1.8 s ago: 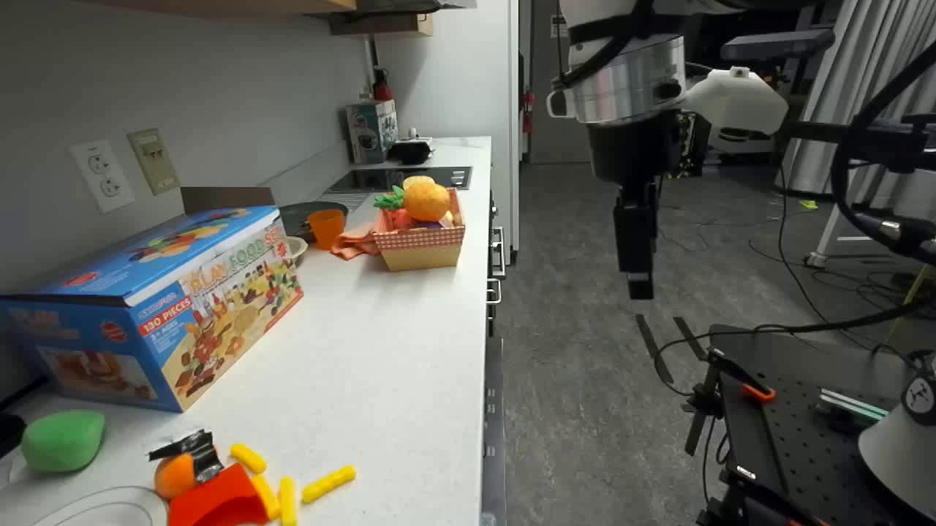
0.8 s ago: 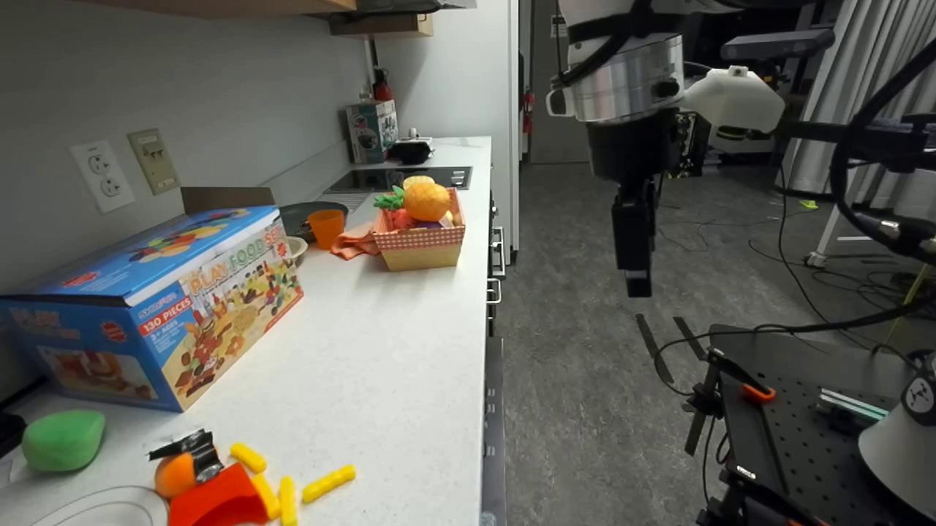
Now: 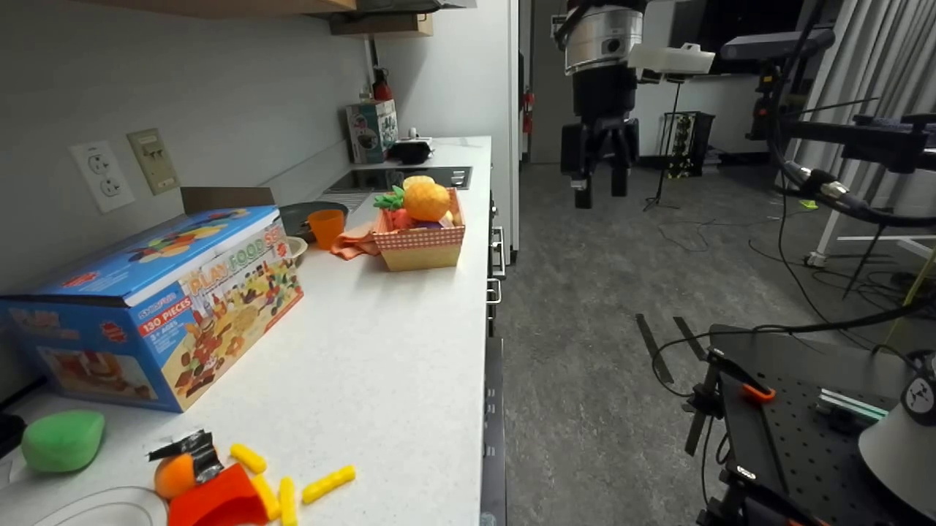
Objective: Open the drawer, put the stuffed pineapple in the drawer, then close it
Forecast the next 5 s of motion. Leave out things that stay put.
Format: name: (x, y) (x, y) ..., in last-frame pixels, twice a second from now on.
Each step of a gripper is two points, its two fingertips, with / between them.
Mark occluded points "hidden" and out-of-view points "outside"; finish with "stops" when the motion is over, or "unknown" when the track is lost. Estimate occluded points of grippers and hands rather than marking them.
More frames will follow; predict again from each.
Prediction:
gripper: (618, 195)/(585, 207) (605, 205)/(566, 214) (578, 246)/(537, 247) (567, 250)/(527, 251) (563, 272)/(526, 271) (549, 277)/(514, 274) (547, 280)/(513, 278) (535, 282)/(501, 280) (528, 294)/(495, 289) (531, 301)/(498, 295) (542, 300)/(508, 294)

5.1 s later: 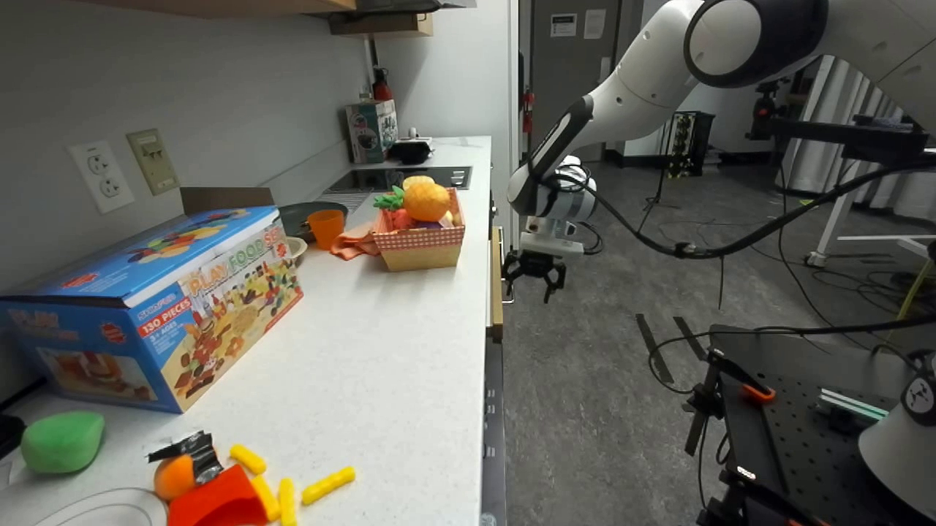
white drawer with wooden front: (494, 297) (511, 301) (528, 302) (540, 302) stops
gripper: (545, 301)/(511, 294) (570, 305)/(537, 295) (602, 313)/(570, 296) (612, 288)/(580, 273) (619, 237)/(584, 230) (598, 225)/(564, 226) (594, 220)/(561, 221) (547, 160)/(519, 163) (523, 144)/(496, 146) (513, 148)/(488, 153) (469, 152)/(450, 158)

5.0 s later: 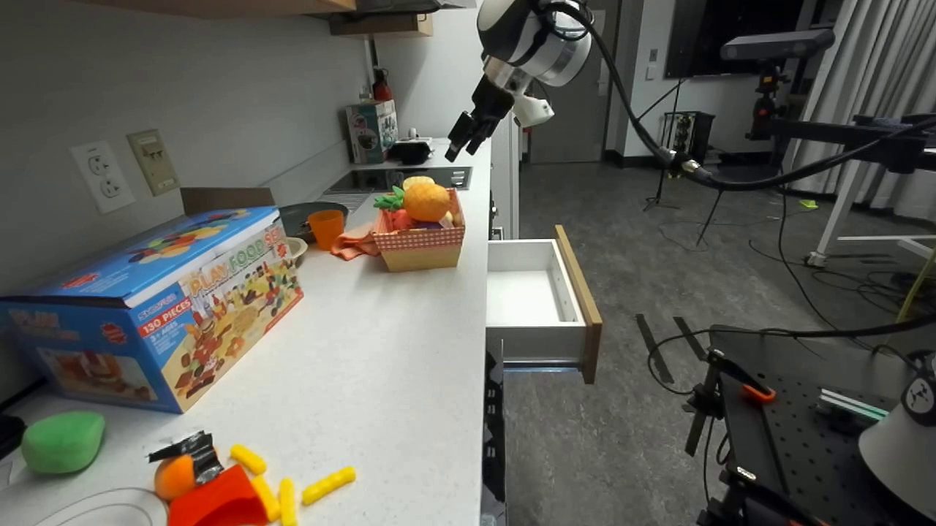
stuffed pineapple: (420, 202) (420, 202) (420, 202) (417, 199) (424, 169) (455, 155) (496, 200) (529, 242) (542, 270) (543, 271) (542, 308)
gripper: (469, 152)/(450, 158) (447, 164)/(432, 171) (432, 185)/(421, 195) (423, 191)/(416, 197) (426, 156)/(424, 158) (460, 149)/(459, 151) (499, 189)/(497, 190) (537, 241)/(535, 242) (546, 267)/(542, 269) (546, 263)/(538, 268) (559, 242)/(537, 259)

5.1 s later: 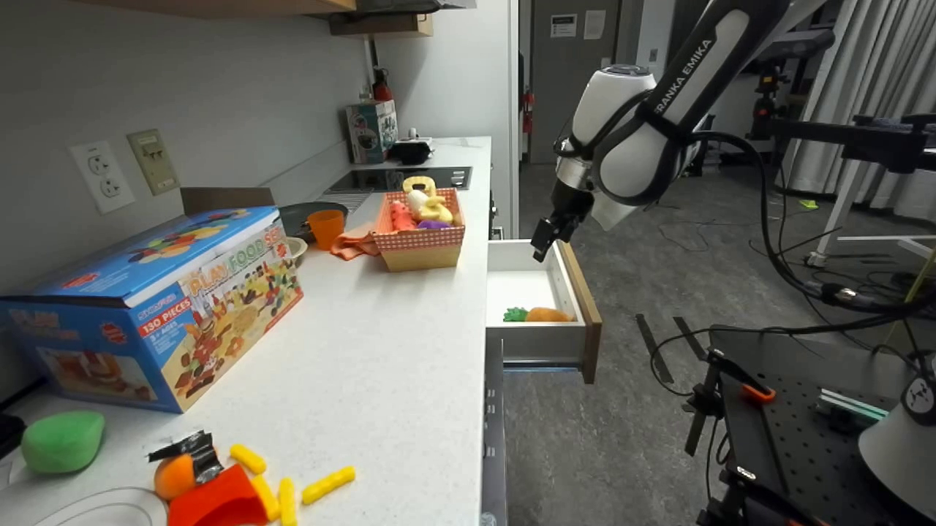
stuffed pineapple: (541, 320) (541, 320) (541, 320) (541, 320) (541, 320) (537, 320) (521, 320) (513, 320) (506, 320) hidden hidden
white drawer with wooden front: (540, 302) (540, 302) (540, 302) (540, 302) (540, 302) (538, 302) (528, 302) (523, 302) (519, 302) (508, 300) (496, 298)
gripper: (561, 239)/(538, 258) (559, 239)/(536, 257) (586, 227)/(564, 247) (626, 231)/(608, 255) (611, 254)/(605, 281) (596, 267)/(594, 293) (577, 272)/(576, 296) (565, 274)/(563, 298) (557, 275)/(559, 298) (523, 278)/(528, 300) (497, 276)/(501, 298)

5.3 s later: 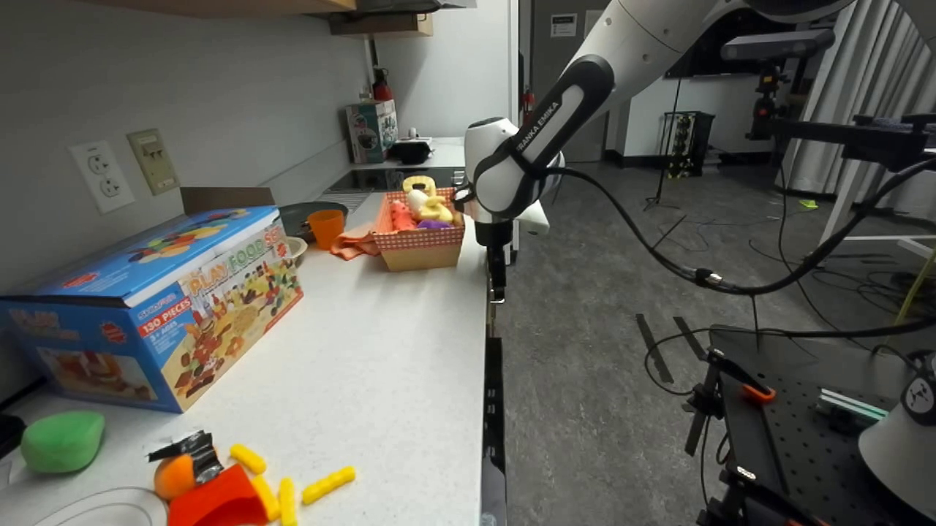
gripper: (496, 274)/(500, 296) (508, 248)/(513, 273) (523, 205)/(528, 233) (537, 191)/(542, 222) stops

